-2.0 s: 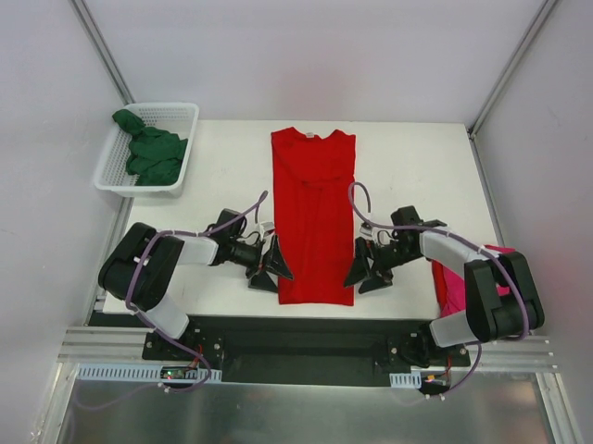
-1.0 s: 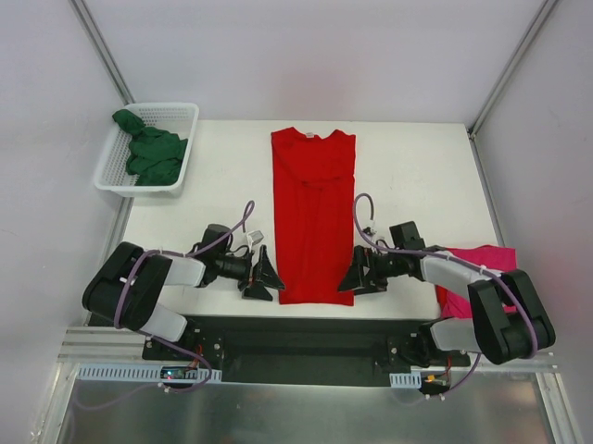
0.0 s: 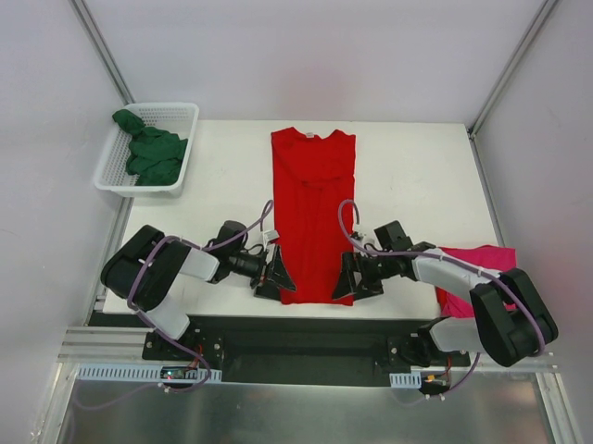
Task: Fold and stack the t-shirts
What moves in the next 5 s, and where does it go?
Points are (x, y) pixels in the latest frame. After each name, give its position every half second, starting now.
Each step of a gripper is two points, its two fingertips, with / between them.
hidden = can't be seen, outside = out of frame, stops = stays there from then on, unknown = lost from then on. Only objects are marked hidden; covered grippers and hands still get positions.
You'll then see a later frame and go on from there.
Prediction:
red t-shirt: (314, 216) (314, 216) (314, 216) (314, 216) (314, 216) (315, 219) (315, 223) (315, 229) (316, 235) (317, 231) (316, 223)
robot's left gripper: (285, 296)/(297, 286) (285, 298)/(297, 287) (286, 298)/(291, 294) (287, 298)/(289, 296) (287, 298)/(288, 297) (287, 297)/(288, 296) (284, 307)/(285, 306) (284, 307)/(285, 306) (284, 318)/(285, 317) (287, 300)/(287, 300) (282, 287)/(282, 287)
robot's right gripper: (332, 297)/(351, 299) (336, 302)/(351, 302) (340, 303)/(351, 303) (345, 305)/(349, 305) (349, 305)/(349, 305) (347, 309)/(347, 309) (347, 316)/(347, 316) (351, 315)/(351, 315) (356, 320)/(356, 320) (355, 309)/(355, 309) (356, 296)/(356, 296)

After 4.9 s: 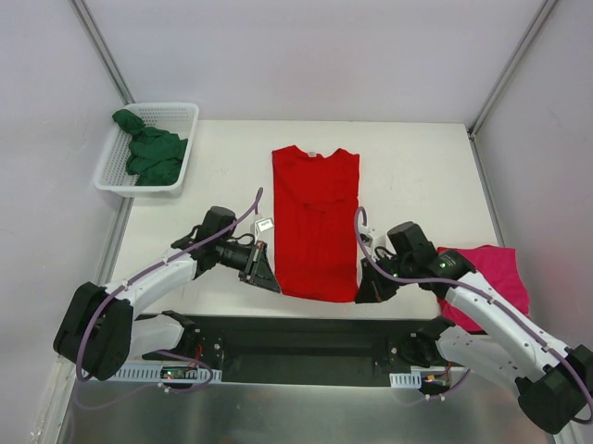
red t-shirt: (316, 225) (316, 219) (316, 216) (316, 215) (316, 214) (316, 212) (315, 211) stops
robot's left gripper: (282, 287)/(282, 287) (283, 278)/(283, 278) (284, 262)/(284, 262) (285, 254)/(286, 254) (285, 243)/(286, 243) (286, 237)/(286, 237) (286, 229)/(287, 229) (285, 223)/(286, 223) stops
robot's right gripper: (355, 300)/(355, 300) (355, 285)/(355, 285) (356, 267)/(356, 267) (353, 254)/(353, 254) (353, 247)/(353, 247) (351, 239)/(351, 239) (351, 229)/(351, 229) (350, 223)/(350, 223) stops

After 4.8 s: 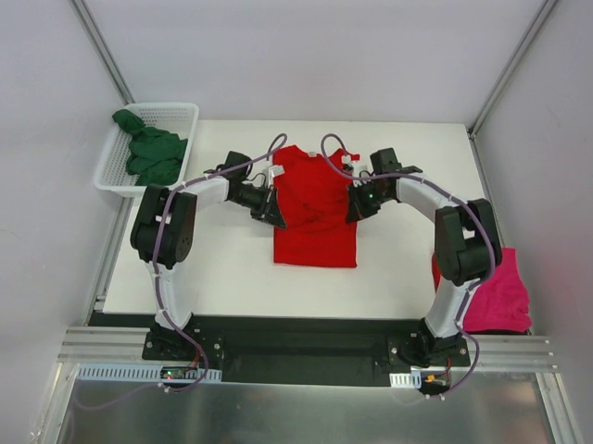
robot's left gripper: (286, 224)/(287, 225) (288, 222)/(288, 222) (287, 220)/(287, 220) (284, 208)/(285, 208) (283, 195)/(284, 195) (283, 198)/(284, 198) (276, 198)/(290, 200) (265, 213)/(281, 221) (208, 204)/(231, 212) (200, 213)/(226, 223) (199, 219)/(225, 229)
robot's right gripper: (347, 221)/(347, 221) (346, 216)/(346, 216) (346, 216)/(346, 216) (346, 208)/(346, 208) (345, 200)/(345, 200) (345, 199)/(345, 199) (336, 206)/(357, 196) (325, 229)/(342, 212) (306, 244)/(316, 220) (319, 255)/(320, 226) (320, 272)/(317, 242)

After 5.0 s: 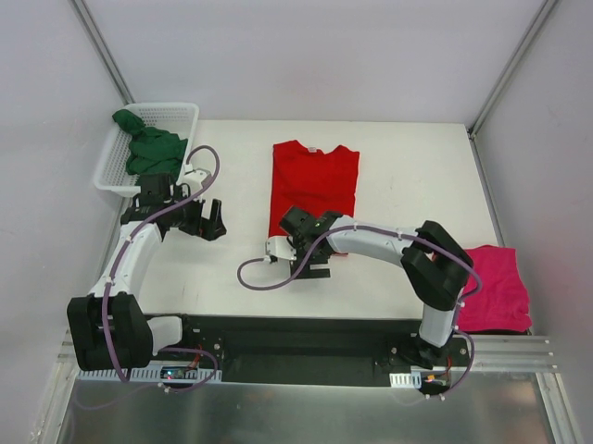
red t-shirt: (312, 199) (312, 199) (312, 199) (312, 199) (312, 199) (312, 199) (312, 199) (313, 205) (314, 223) (313, 243) (312, 256)
robot's left gripper: (199, 219)/(225, 229) (200, 219)/(226, 229) (201, 219)/(227, 229) (203, 221)/(228, 231) (205, 221)/(230, 231) (206, 221)/(230, 231) (206, 222)/(230, 232) (206, 222)/(230, 232) (206, 216)/(230, 225) (207, 210)/(231, 220) (207, 209)/(231, 219)
robot's right gripper: (320, 272)/(317, 242) (308, 260)/(308, 240) (309, 261)/(308, 240) (309, 254)/(310, 235) (313, 251)/(314, 232) (307, 256)/(308, 236) (307, 250)/(307, 236) (308, 245)/(308, 245) (311, 278)/(311, 278) (314, 285)/(314, 285) (315, 297)/(315, 297)

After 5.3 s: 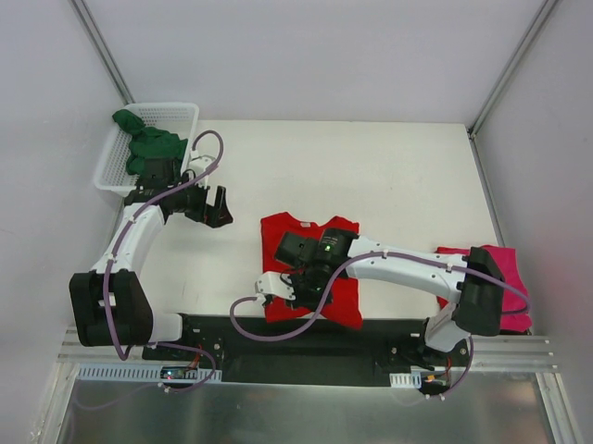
red t-shirt: (310, 271) (310, 260) (309, 251) (309, 248) (309, 244) stops
robot's right gripper: (313, 309)/(313, 309) (309, 283)/(309, 283) (305, 257)/(305, 256) (304, 235)/(304, 235) (307, 226)/(307, 226) (306, 232)/(305, 202) (317, 243)/(317, 211) (318, 251)/(318, 222) (312, 266)/(308, 238) (323, 256)/(323, 230) (340, 246)/(345, 218)

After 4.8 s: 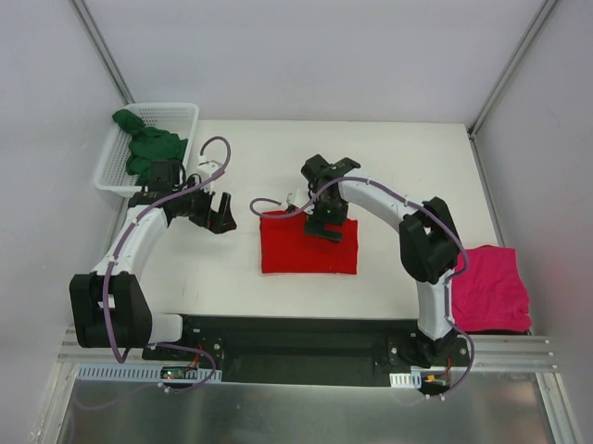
red t-shirt: (309, 241) (309, 241) (309, 241) (309, 241) (309, 241) (309, 241) (309, 241) (309, 241) (311, 242) (318, 244) (322, 251)
robot's left gripper: (214, 211)/(236, 224) (239, 209)/(260, 226) (273, 186)/(291, 205) (292, 175)/(313, 193) (274, 188)/(297, 205) (229, 193)/(255, 205) (233, 195)/(257, 207) (236, 195)/(260, 207) (237, 190)/(261, 202) stops
robot's right gripper: (335, 243)/(339, 216) (355, 251)/(362, 223) (363, 236)/(376, 211) (361, 232)/(381, 217) (338, 211)/(357, 207) (333, 214)/(343, 213) (333, 216)/(342, 214) (338, 217)/(340, 217) (344, 223)/(344, 223) (353, 223)/(353, 223) (365, 243)/(365, 243)

